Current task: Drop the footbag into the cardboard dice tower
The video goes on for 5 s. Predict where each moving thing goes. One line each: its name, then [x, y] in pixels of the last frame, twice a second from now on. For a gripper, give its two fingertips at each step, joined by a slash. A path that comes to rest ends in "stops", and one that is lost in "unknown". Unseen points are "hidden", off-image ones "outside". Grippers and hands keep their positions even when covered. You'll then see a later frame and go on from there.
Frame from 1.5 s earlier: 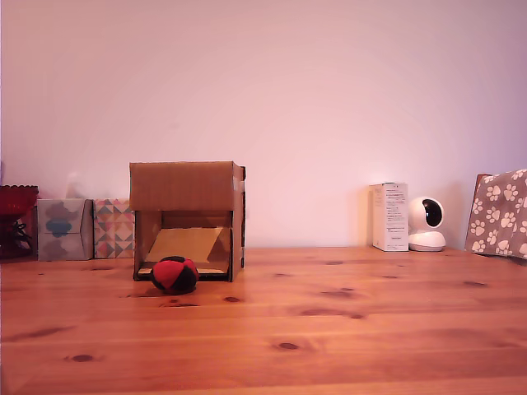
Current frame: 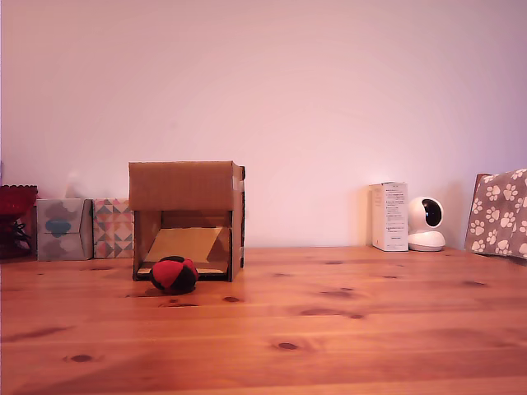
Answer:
red and black footbag: [174, 275] [174, 275] [174, 275] [174, 275] [174, 275] [174, 273] [169, 248] [147, 165] [162, 87] [183, 97] [185, 153]
black robot gripper: outside [55, 125]/[58, 120] [116, 203]/[124, 198] [124, 230]/[169, 224] [153, 257]/[196, 254] [164, 284]/[199, 281] [164, 262]/[188, 260] [144, 178]/[168, 178] [158, 98]/[179, 99] [178, 107]/[196, 107] [185, 137]/[202, 137]

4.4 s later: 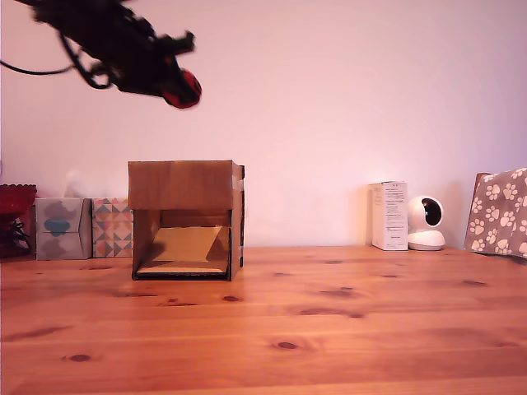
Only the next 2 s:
red and black footbag: [181, 89] [189, 129] [172, 247] [172, 271] [173, 272]
black robot gripper: [176, 100]/[195, 99] [185, 137]/[202, 138] [182, 137]/[205, 133] [180, 118]/[188, 115] [149, 133]/[153, 129]

